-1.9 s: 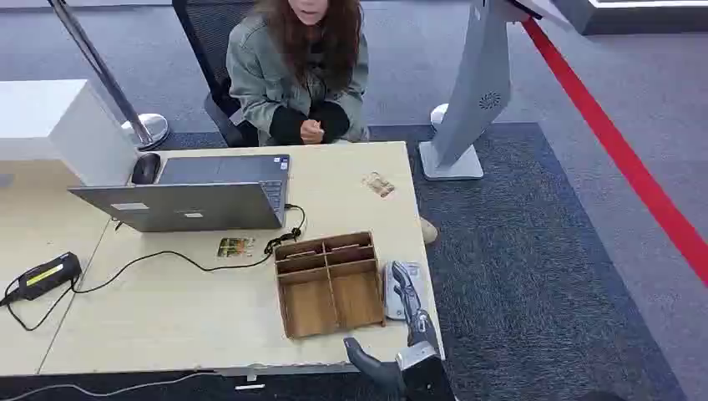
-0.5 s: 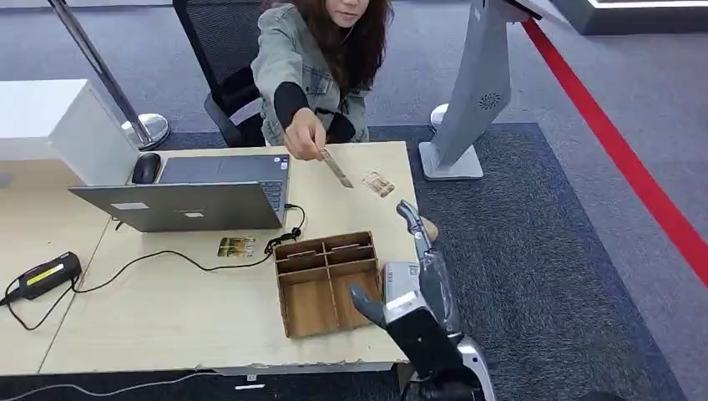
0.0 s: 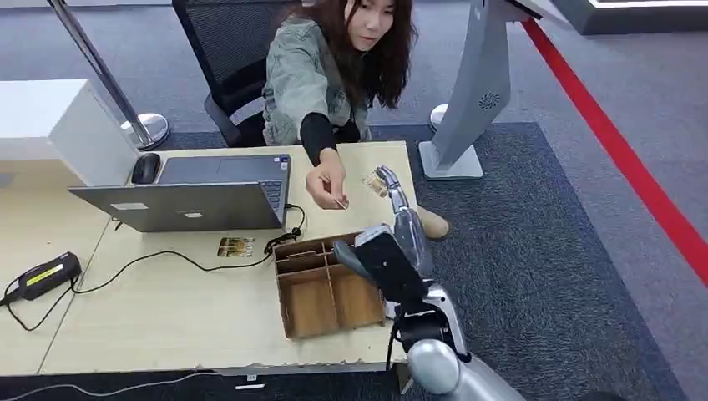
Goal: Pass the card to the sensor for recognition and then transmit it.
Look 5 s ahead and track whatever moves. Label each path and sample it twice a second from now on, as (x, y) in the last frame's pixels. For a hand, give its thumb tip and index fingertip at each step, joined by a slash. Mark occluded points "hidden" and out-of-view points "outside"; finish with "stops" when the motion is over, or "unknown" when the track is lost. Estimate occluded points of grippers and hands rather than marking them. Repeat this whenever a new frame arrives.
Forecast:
tan picture card: (341, 200) (331, 216) (336, 224) (343, 232) (359, 243) (386, 270) (413, 297) (421, 318) (424, 325) (428, 280) (436, 209)
robot hand: (336, 246)/(379, 170) (337, 227)/(352, 176) (341, 225)/(344, 211) (349, 233)/(347, 217) (371, 251)/(364, 226) (396, 279)/(389, 254) (421, 306)/(415, 282) (431, 327)/(426, 305) (433, 336)/(428, 312) (437, 291)/(431, 269) (445, 215)/(438, 191)
human hand on the left: (341, 197)/(344, 206) (320, 213)/(326, 226) (335, 213)/(328, 224) (338, 216)/(335, 226) (348, 209)/(351, 216) (356, 168)/(359, 177) (364, 127)/(366, 137) (365, 135)/(364, 144) (365, 135)/(363, 145) (363, 141)/(362, 148) (333, 146)/(332, 153)
human hand on the right: outside outside outside outside outside outside outside outside (382, 75)/(376, 89) (417, 140)/(426, 146) (393, 177)/(421, 202)

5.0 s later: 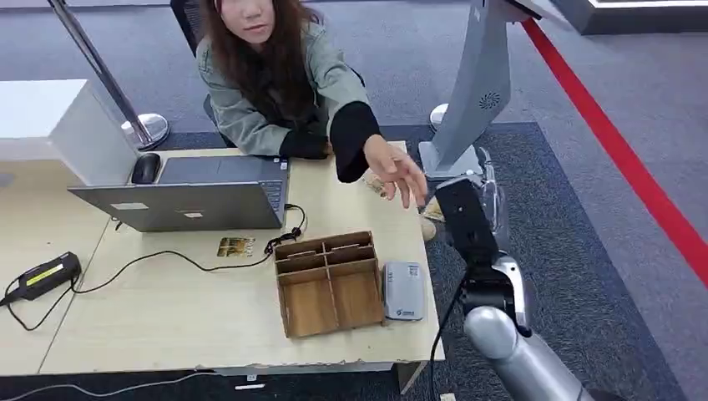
tan picture card: (436, 209) hidden (370, 158) (369, 160) (368, 170) (371, 180) (371, 182) (373, 184) stops
robot hand: (445, 215)/(438, 191) (411, 203)/(417, 167) (375, 206)/(397, 157) (346, 233)/(371, 169) (326, 264)/(345, 185) (317, 275)/(326, 191) (318, 274)/(318, 195) (320, 272)/(320, 202) (323, 270)/(322, 208) (320, 265)/(319, 209) (316, 264)/(316, 213)
human hand on the left: (333, 146)/(332, 153) outside (354, 147)/(353, 155) (299, 132)/(297, 141) (216, 110)/(207, 114) (191, 127)/(177, 132) (213, 142)/(203, 148) (222, 143)/(212, 148) (232, 144)/(221, 149) (239, 150)/(229, 160) (241, 152)/(231, 167)
human hand on the right: (393, 177)/(421, 202) (396, 185)/(415, 186) (382, 157)/(396, 161) (365, 155)/(382, 162) (353, 170)/(374, 179) (360, 178)/(374, 192) (360, 179)/(373, 190) (363, 184)/(373, 196) (366, 190)/(373, 201) (364, 193)/(376, 201) (369, 193)/(381, 201)

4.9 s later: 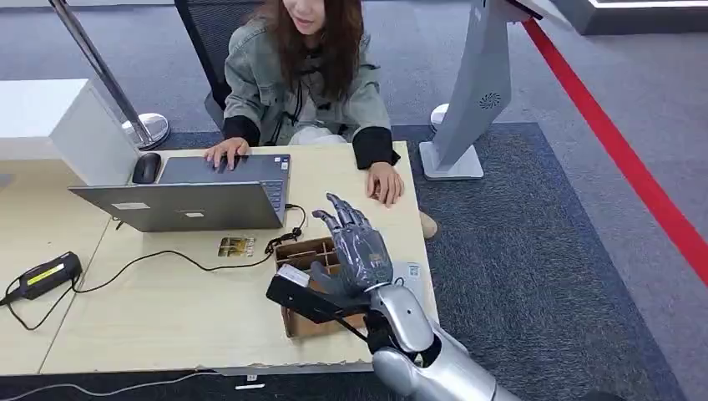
robot hand: (314, 265)/(314, 214) (325, 262)/(325, 212) (334, 260)/(334, 212) (339, 261)/(338, 216) (336, 259)/(333, 224) (331, 258)/(326, 225) (329, 263)/(324, 216) (332, 264)/(327, 214) (337, 266)/(334, 217) (344, 266)/(337, 224) (344, 259)/(340, 233)

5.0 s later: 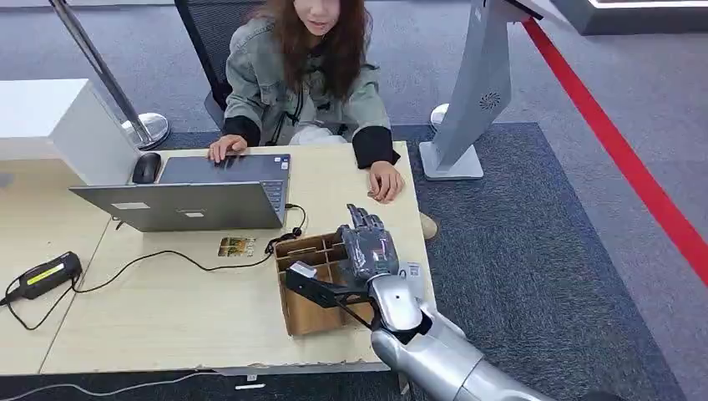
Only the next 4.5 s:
brown picture card: (345, 247) (346, 247) (346, 246) (349, 243) (352, 237) (359, 224) (365, 203) stops
robot hand: (344, 259)/(340, 233) (344, 256)/(340, 233) (344, 252)/(341, 233) (347, 248)/(343, 229) (351, 243)/(348, 224) (359, 230)/(355, 212) (367, 209)/(362, 187) (371, 209)/(382, 171) (374, 225)/(412, 164) (376, 237)/(436, 158)
human hand on the right: (372, 193)/(378, 199) (372, 193)/(378, 199) (372, 193)/(378, 199) (372, 191)/(379, 198) (373, 188)/(381, 196) (370, 173)/(386, 181) (366, 181)/(385, 185) (363, 190)/(380, 195) (358, 188)/(375, 198) (355, 186)/(372, 199)

